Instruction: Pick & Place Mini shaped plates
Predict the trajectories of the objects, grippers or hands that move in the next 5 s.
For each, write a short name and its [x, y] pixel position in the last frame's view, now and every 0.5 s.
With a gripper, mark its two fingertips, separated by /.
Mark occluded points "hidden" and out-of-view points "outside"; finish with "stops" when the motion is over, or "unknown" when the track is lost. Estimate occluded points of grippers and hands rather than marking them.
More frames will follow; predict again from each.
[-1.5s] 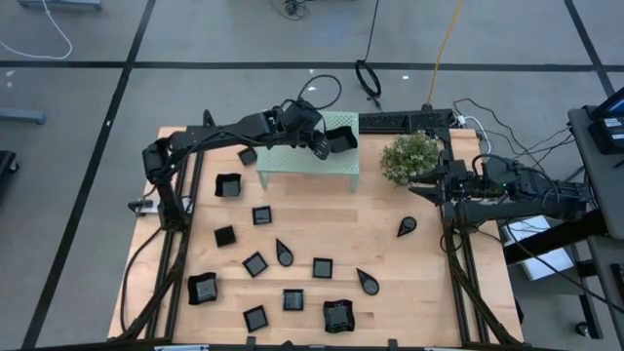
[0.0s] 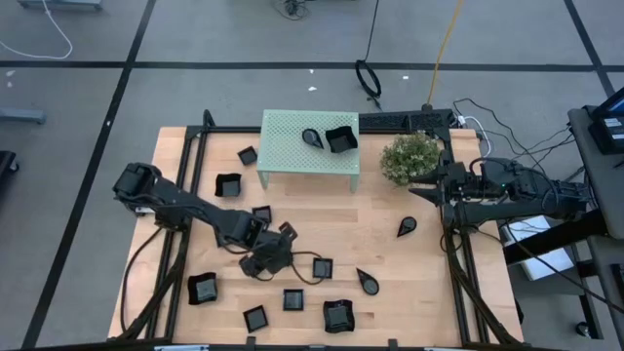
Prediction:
black teardrop plate: [284, 253] hidden hidden hidden hidden hidden [307, 134] [311, 134] stops
robot's left gripper: [284, 254]/[277, 259] [285, 256]/[278, 259] [280, 255]/[280, 255] [287, 239]/[287, 239] [319, 174]/[319, 175] [311, 144]/[312, 144] [307, 129]/[307, 129] [313, 126]/[313, 126] [309, 122]/[309, 121] [315, 129]/[315, 129] [314, 130]/[314, 130]

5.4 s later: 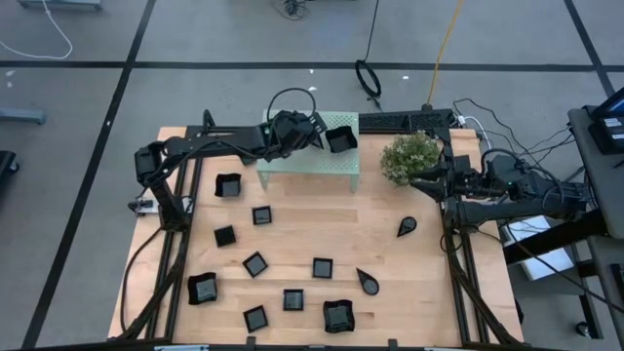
small black square plate: [261, 215] [261, 215] [261, 215] [261, 215] hidden hidden hidden hidden hidden [286, 139] [286, 137]
robot's left gripper: [313, 130]/[316, 128] [307, 139]/[311, 140] [263, 197]/[265, 201] [260, 209]/[261, 221] [262, 215]/[263, 226] [263, 219]/[264, 224] [267, 219]/[267, 220] [277, 207]/[277, 207] [280, 160]/[281, 161] [287, 146]/[287, 146] [284, 139]/[286, 144]

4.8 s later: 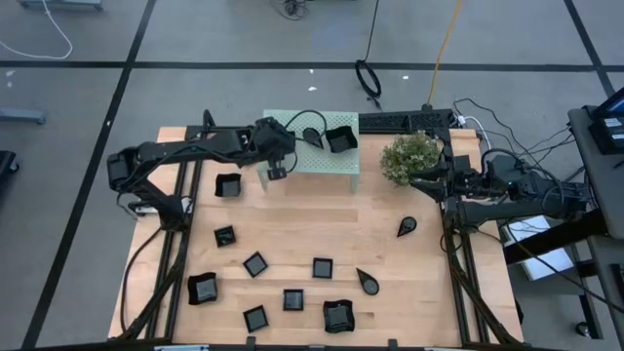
robot's left gripper: [284, 144]/[285, 147] [278, 141]/[281, 151] [228, 201]/[231, 208] [230, 233]/[232, 239] [227, 241]/[229, 249] [223, 241]/[224, 243] [230, 239]/[230, 240] [251, 227]/[250, 228] [287, 169]/[287, 169] [287, 141]/[287, 142] [288, 141]/[288, 141]

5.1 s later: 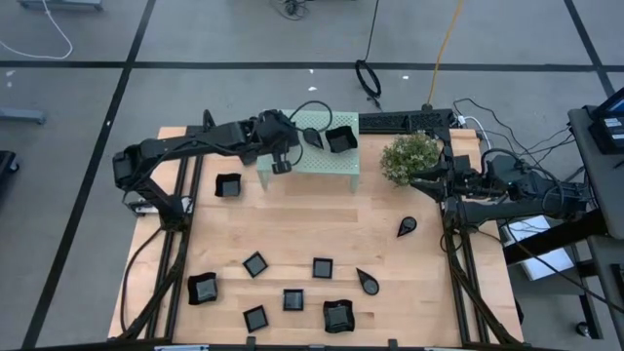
small black square plate: [255, 264] [255, 264] [255, 264] [255, 264] [255, 264] [255, 264] [255, 264] [255, 264] [259, 266] [286, 222] [290, 152]
robot's left gripper: [289, 140]/[289, 140] [288, 139]/[288, 139] [285, 141]/[286, 141] [286, 137]/[288, 144] [257, 164]/[260, 173] [240, 225]/[241, 233] [254, 242]/[259, 247] [250, 255]/[255, 261] [257, 260]/[258, 260] [282, 215]/[283, 216] [285, 142]/[285, 142]

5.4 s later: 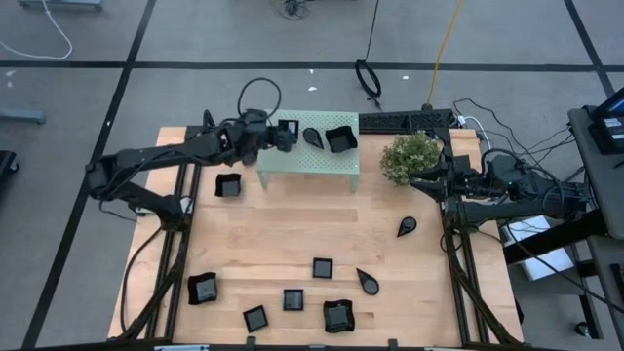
robot's left gripper: [281, 127]/[282, 127] [282, 130]/[282, 130] [279, 133]/[280, 133] [280, 129]/[282, 129] [269, 120]/[278, 122] [234, 143]/[243, 145] [225, 143]/[234, 141] [227, 148]/[238, 144] [234, 159]/[243, 153] stops

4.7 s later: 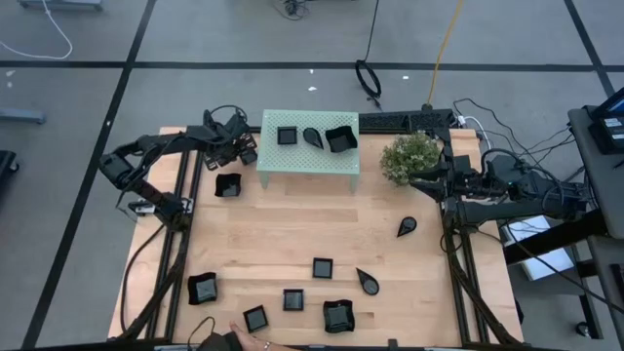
small black square plate: [248, 156] [248, 156] [245, 150] [239, 129] [253, 110] [279, 119] [286, 129] [287, 133] stops
robot's left gripper: [232, 158]/[242, 153] [235, 160]/[245, 154] [239, 158]/[240, 157] [226, 128]/[226, 128] [246, 106]/[246, 106] [273, 114]/[273, 114] [281, 125]/[282, 125] [279, 129]/[279, 129] [280, 128]/[280, 128] [280, 128]/[283, 127] [275, 121]/[281, 121]

